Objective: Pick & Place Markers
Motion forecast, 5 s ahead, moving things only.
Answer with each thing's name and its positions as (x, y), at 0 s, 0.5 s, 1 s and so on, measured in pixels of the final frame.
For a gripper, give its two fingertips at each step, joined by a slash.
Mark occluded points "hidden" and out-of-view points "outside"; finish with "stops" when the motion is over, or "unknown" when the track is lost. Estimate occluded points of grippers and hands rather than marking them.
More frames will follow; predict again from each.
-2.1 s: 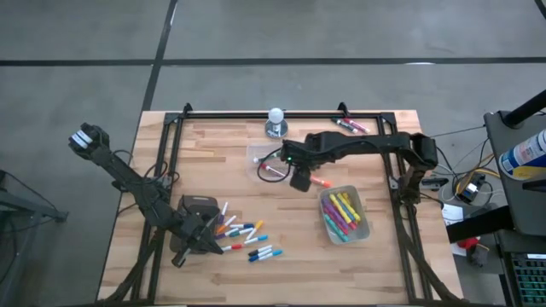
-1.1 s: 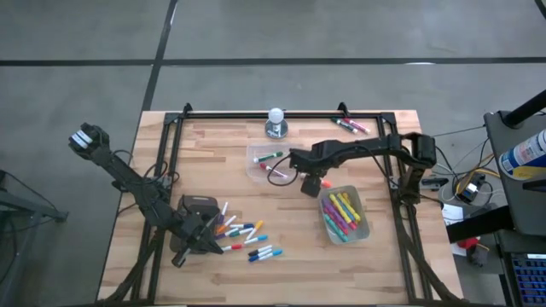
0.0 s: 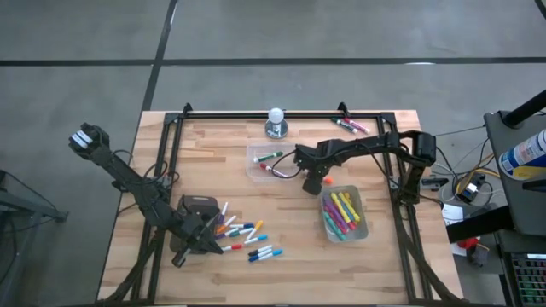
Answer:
thick orange marker: (317, 178) (317, 177) (310, 159) (301, 152) (292, 154) (282, 156) stops
robot's left gripper: (222, 253)/(222, 253) (222, 253)/(222, 253) (222, 253)/(222, 253) (222, 253)/(222, 253) (222, 253)/(222, 253) (222, 253)/(222, 253) (225, 247)/(225, 247) (225, 245)/(225, 245) stops
robot's right gripper: (311, 177)/(313, 174) (313, 176)/(314, 174) (313, 154)/(314, 152) (270, 157)/(271, 155) (271, 165)/(272, 162) (274, 161)/(277, 154) (304, 135)/(307, 129) (327, 117)/(331, 114) (350, 118)/(353, 117) (359, 125)/(362, 125) (360, 123)/(362, 123)

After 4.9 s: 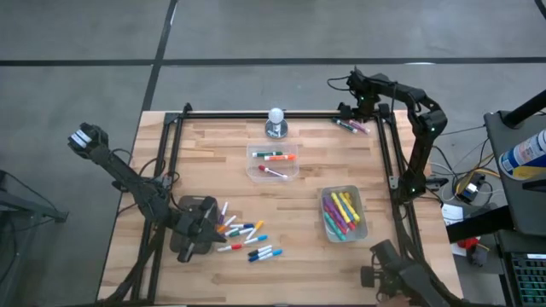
thick dark green marker: (344, 125) (338, 132) (326, 143) (317, 152) (314, 156) (313, 157) (313, 158) (311, 160) (311, 160) (311, 158) (307, 150)
thick pink marker: (357, 125) (350, 131) (343, 134) (338, 137) (334, 139) (329, 141) stops
robot's right gripper: (360, 122)/(362, 122) (353, 130)/(355, 130) (336, 127)/(338, 126) (315, 150)/(319, 142) (311, 163)/(316, 154) (313, 165)/(318, 157) (315, 168)/(321, 160) (306, 170)/(311, 162) (310, 169)/(315, 160) (313, 167)/(315, 164) (319, 165)/(320, 163)

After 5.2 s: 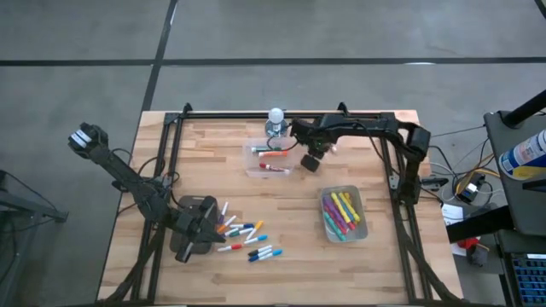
thick dark green marker: (305, 146) hidden (276, 157) stops
thick pink marker: (329, 141) (330, 140) (330, 140) (330, 140) (330, 141) (330, 141) (330, 141) (327, 138) (317, 124) (298, 137) (279, 150)
robot's right gripper: (316, 155)/(318, 153) (279, 147)/(280, 145) (276, 159)/(276, 156) (277, 161)/(280, 151) (300, 141)/(306, 132) (319, 137)/(327, 131) (330, 146)/(338, 140) (329, 149)/(333, 146) (319, 133)/(321, 132) (288, 138)/(289, 136) (277, 160)/(278, 157)

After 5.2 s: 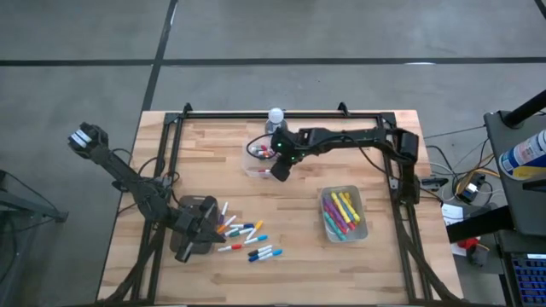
thick pink marker: (271, 155) (270, 165) stops
robot's left gripper: (225, 241)/(225, 241) (225, 241)/(225, 241) (225, 242)/(225, 242) (234, 220)/(234, 220) (242, 210)/(242, 218) (248, 207)/(249, 217) (255, 224)/(255, 234) (258, 214)/(261, 223) (259, 219)/(261, 228) (259, 223)/(260, 229) (261, 225)/(261, 226)
robot's right gripper: (278, 163)/(280, 161) (275, 164)/(278, 159) (270, 160)/(275, 153) (260, 184)/(261, 175) (258, 191)/(260, 182) (257, 202)/(257, 194) (274, 209)/(273, 199) (285, 203)/(285, 194) (285, 203)/(284, 194) (284, 203)/(284, 194) (290, 195)/(291, 186)

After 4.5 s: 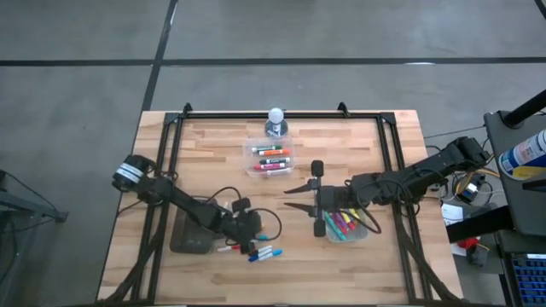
white marker with yellow cap: hidden hidden (258, 229) (258, 229) (256, 227) (240, 214) (209, 200) (204, 205) stops
robot's left gripper: (259, 223)/(260, 229) (261, 225)/(261, 226) (266, 227)/(266, 228) (266, 227)/(266, 229) (265, 227)/(265, 228) (248, 212)/(249, 214) (218, 197)/(218, 199) (207, 203)/(209, 205) (209, 199)/(213, 207) (207, 241)/(206, 251) (204, 250)/(202, 261)
robot's right gripper: (284, 203)/(284, 194) (290, 195)/(291, 186) (316, 177)/(316, 169) (341, 168)/(341, 161) (345, 173)/(346, 166) stops

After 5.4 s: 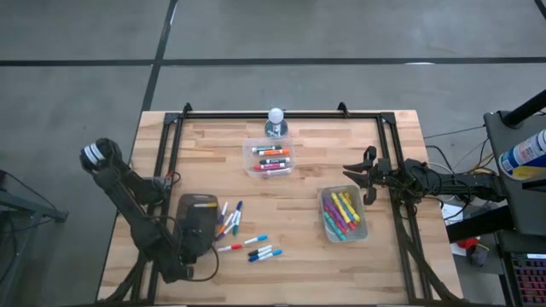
white marker with yellow cap: (205, 206) (201, 198) (197, 190) (197, 180) (200, 172) stops
dark plastic bin: (195, 223) (193, 211) (191, 200) (191, 191) (191, 187) stops
robot's left gripper: (203, 247)/(202, 256) (201, 237)/(201, 237) (200, 225)/(200, 225) (199, 218)/(199, 218) (201, 212)/(201, 212) (207, 208)/(207, 215) (229, 228)/(228, 236) (231, 252)/(230, 259) (233, 244)/(232, 252) (232, 248)/(232, 250) (228, 245)/(228, 247)

